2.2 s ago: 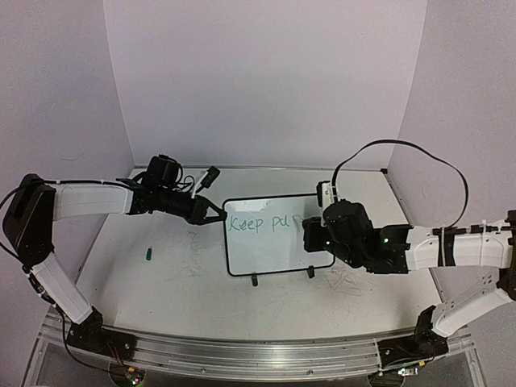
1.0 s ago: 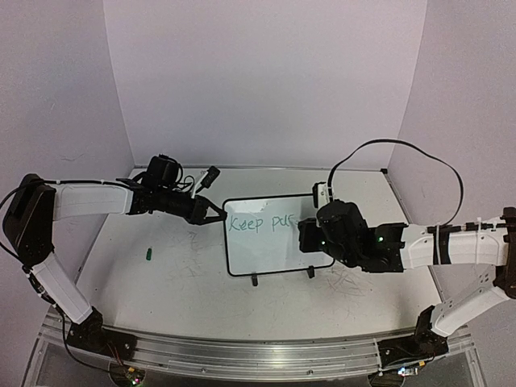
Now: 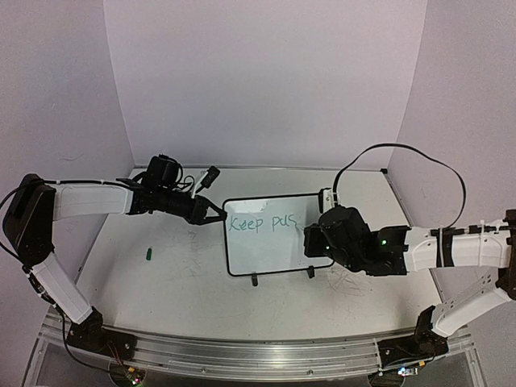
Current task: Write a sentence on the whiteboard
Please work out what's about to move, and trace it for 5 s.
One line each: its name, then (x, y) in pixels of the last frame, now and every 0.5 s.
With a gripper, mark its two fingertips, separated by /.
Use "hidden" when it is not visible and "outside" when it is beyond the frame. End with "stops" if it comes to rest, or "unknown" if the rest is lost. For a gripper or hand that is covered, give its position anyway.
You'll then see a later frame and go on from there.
green whiteboard marker: (304, 231) (298, 229) (309, 219) (305, 223) (305, 219) (305, 219) (307, 221) (307, 225) (306, 227) (306, 224) (307, 221)
right gripper: (306, 228)/(304, 233) (300, 226)/(298, 231) (310, 217)/(310, 222) (307, 221)/(306, 226) (307, 218)/(305, 223) (307, 217)/(305, 222) (308, 219)/(307, 224) (308, 223)/(307, 228) (308, 225)/(306, 230) (308, 222)/(306, 227) (308, 218)/(307, 223)

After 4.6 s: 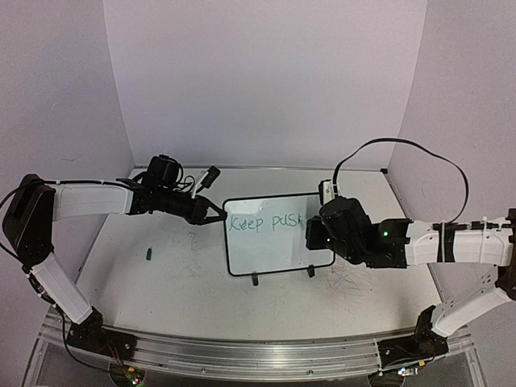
green whiteboard marker: (306, 222) (307, 220) (307, 225) (307, 229) (308, 223) (309, 222) (311, 226) (316, 218) stops
right gripper: (308, 219)/(306, 224) (309, 218)/(307, 223) (309, 223)/(307, 227) (309, 226)/(307, 231) (309, 221)/(308, 225) (311, 220)/(309, 225) (312, 223)/(311, 228) (317, 216)/(316, 221) stops

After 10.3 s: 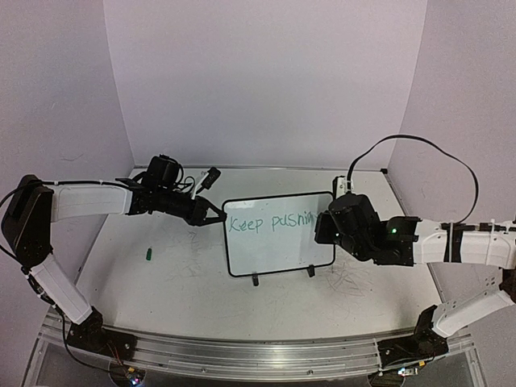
green whiteboard marker: (317, 216) (319, 222) (323, 221) (325, 219) (324, 218) (322, 220) (322, 222) (324, 219) (325, 216) (326, 220) (325, 230)
right gripper: (319, 214)/(318, 219) (322, 220)/(320, 225) (325, 219)/(323, 224) (327, 216)/(325, 221) (325, 216)/(324, 221) (323, 218)/(322, 223) (324, 220)/(322, 225) (326, 217)/(324, 222) (327, 214)/(325, 219) (327, 217)/(326, 222) (327, 227)/(325, 232)

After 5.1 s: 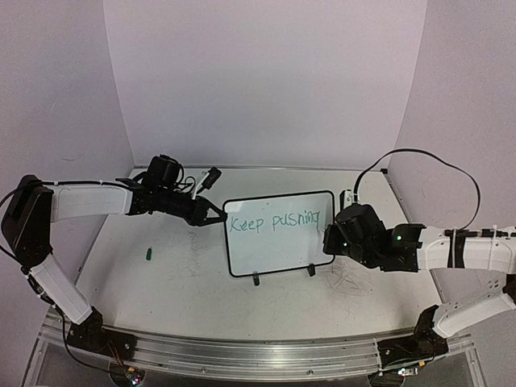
green whiteboard marker: (325, 231) (319, 223) (313, 216) (307, 213) (308, 212) (316, 212) (315, 222) (292, 231) (277, 244) (273, 239) (259, 247)
right gripper: (327, 228)/(325, 233) (321, 220)/(320, 225) (316, 214)/(314, 219) (309, 211)/(308, 216) (310, 210)/(308, 215) (319, 210)/(317, 215) (317, 220)/(316, 225) (295, 230)/(293, 235) (279, 242)/(277, 247) (275, 238)/(273, 243) (261, 245)/(260, 250)

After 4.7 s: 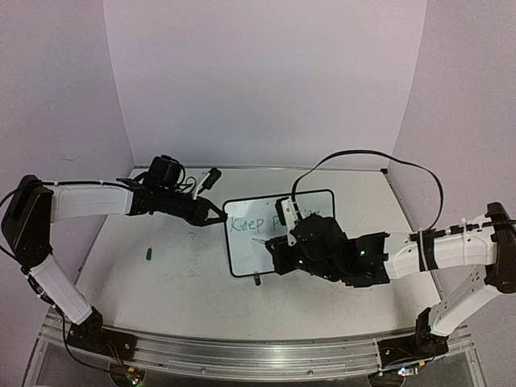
green whiteboard marker: (264, 243) (255, 250) (256, 247) (253, 246) (251, 248) (249, 249) (248, 252) (248, 264) (248, 257) (250, 254) (254, 253)
right gripper: (267, 241)/(265, 246) (256, 248)/(255, 253) (258, 247)/(256, 251) (255, 245)/(253, 250) (253, 247)/(251, 252) (251, 248)/(249, 252) (250, 250)/(248, 255) (248, 262)/(247, 266) (250, 255)/(248, 260) (251, 252)/(250, 257) (255, 251)/(254, 256)

